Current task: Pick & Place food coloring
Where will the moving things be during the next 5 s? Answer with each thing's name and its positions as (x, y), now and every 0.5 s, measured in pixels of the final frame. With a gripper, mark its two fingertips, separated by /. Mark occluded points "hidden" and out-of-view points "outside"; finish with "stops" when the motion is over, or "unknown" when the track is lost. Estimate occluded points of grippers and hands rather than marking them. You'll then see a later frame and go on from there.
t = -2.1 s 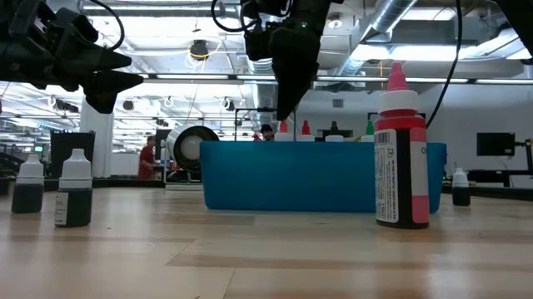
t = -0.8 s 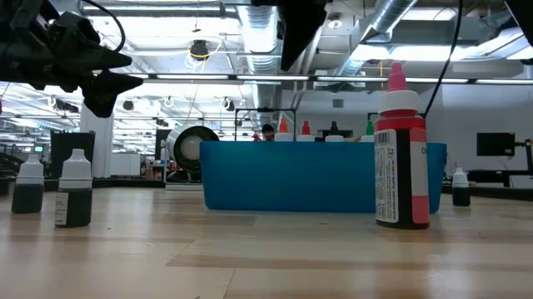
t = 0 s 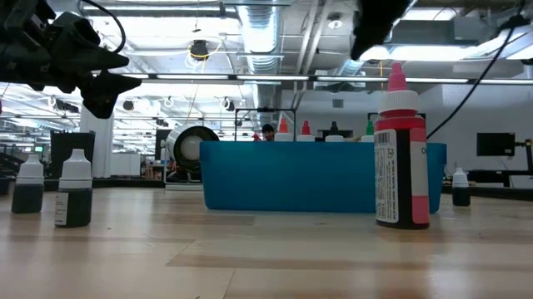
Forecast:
robot's right gripper: (353, 59)/(353, 59) (410, 71)/(409, 72) (461, 106)/(460, 106) (471, 114)/(471, 114) (464, 99)/(463, 99) (445, 58)/(440, 64) (456, 88)/(425, 106) (420, 49)/(384, 76) (412, 55)/(371, 87) (410, 72)/(376, 96) (394, 83)/(376, 96)

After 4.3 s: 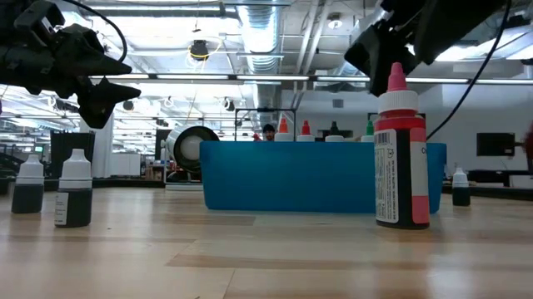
pink food coloring bottle: (401, 154) (400, 155) (398, 155) (397, 155) (396, 155) (394, 155) (385, 159) (346, 180) (307, 201) (296, 202) (295, 202)
robot's left gripper: (140, 91)/(131, 71) (140, 91)/(131, 71) (140, 91)/(131, 71) (140, 91)/(131, 71) (140, 91)/(131, 71) (140, 91)/(131, 71) (140, 91)/(131, 71) (140, 88)/(132, 67) (141, 88)/(132, 67) (139, 93)/(131, 71) (133, 91)/(120, 70)
robot's right gripper: (410, 68)/(373, 95) (399, 78)/(374, 96) (394, 88)/(382, 97) (387, 84)/(378, 91) (386, 83)/(377, 90) (382, 82)/(376, 86) (380, 82)/(376, 84) (369, 62)/(368, 63) (351, 58)/(351, 58) (351, 28)/(340, 39) (287, 42)/(271, 61)

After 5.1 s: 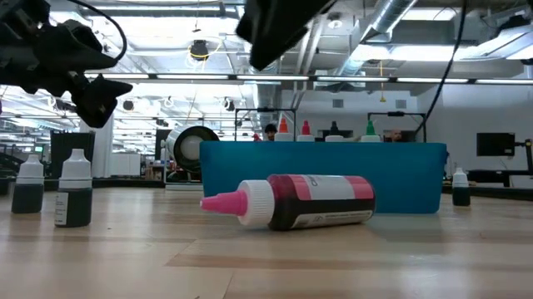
pink food coloring bottle: (296, 202) (295, 202) (295, 202) (295, 202) (297, 202) (297, 201) (302, 197) (322, 198) (350, 203) (357, 198) (362, 194)
robot's left gripper: (130, 88)/(116, 66) (121, 79)/(101, 55) stops
robot's right gripper: (273, 47)/(258, 66) (247, 101)/(236, 118) (243, 103)/(232, 119) (248, 126)/(237, 138) (254, 191)/(242, 194) (241, 206)/(234, 208) (221, 202)/(220, 203) (233, 205)/(231, 206) (259, 208)/(256, 210) (266, 211)/(264, 211) (264, 211)/(264, 211)

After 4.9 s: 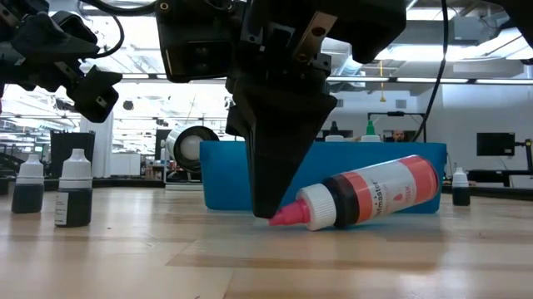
pink food coloring bottle: (363, 194) (360, 196) (357, 199) (354, 201) (355, 201) (356, 201) (356, 201) (356, 201) (356, 201) (349, 194) (333, 175)
robot's right gripper: (265, 211)/(265, 211) (264, 211)/(264, 211) (263, 201)/(263, 202) (303, 162)/(293, 170) (325, 162)/(310, 172) (317, 181)/(301, 187) (315, 182)/(298, 187) (317, 182)/(298, 188) (319, 181)/(299, 188) (347, 227)/(324, 226) (339, 232)/(326, 231)

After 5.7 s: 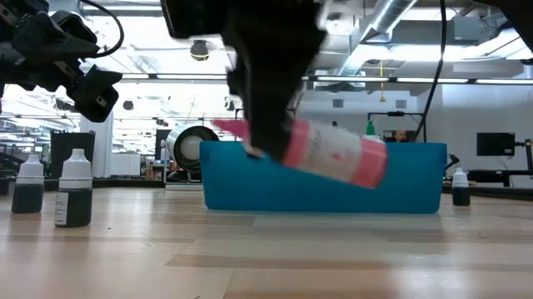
pink food coloring bottle: (310, 149) (278, 98) (256, 55) (275, 40) (286, 54) (309, 37) (337, 12) (330, 3) (319, 0) (318, 3) (318, 6)
robot's left gripper: (120, 76)/(98, 52) (120, 78)/(102, 51) (122, 80)/(105, 53) (126, 82)/(110, 55) (131, 84)/(119, 59) (134, 87)/(123, 62) (145, 82)/(140, 60) (148, 41)/(140, 16) (209, 8)/outside outside outside
robot's right gripper: (262, 148)/(257, 154) (200, 72)/(201, 84) (213, 37)/(215, 48) (240, 19)/(240, 28) (259, 45)/(256, 52) (280, 23)/(277, 31) outside/(312, 2) outside outside outside outside

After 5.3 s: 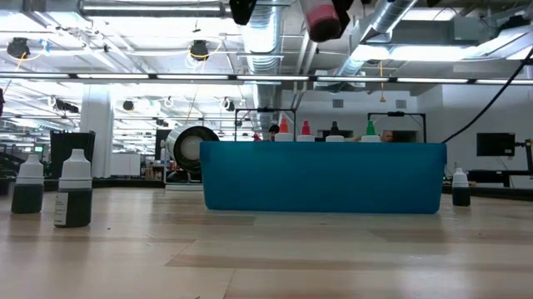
pink food coloring bottle: (317, 8) (311, 7) (304, 6) (302, 7) (302, 7) (299, 7) (309, 10) (298, 22) (279, 63) (263, 101) (264, 119)
robot's left gripper: outside outside outside outside outside outside outside outside (288, 34)/(288, 32) (280, 66)/(281, 64) (268, 83)/(268, 82)
robot's right gripper: outside outside outside outside outside outside outside outside/(289, 5) (321, 1)/(316, 19) (346, 2)/(341, 18) (351, 10)/(345, 25)

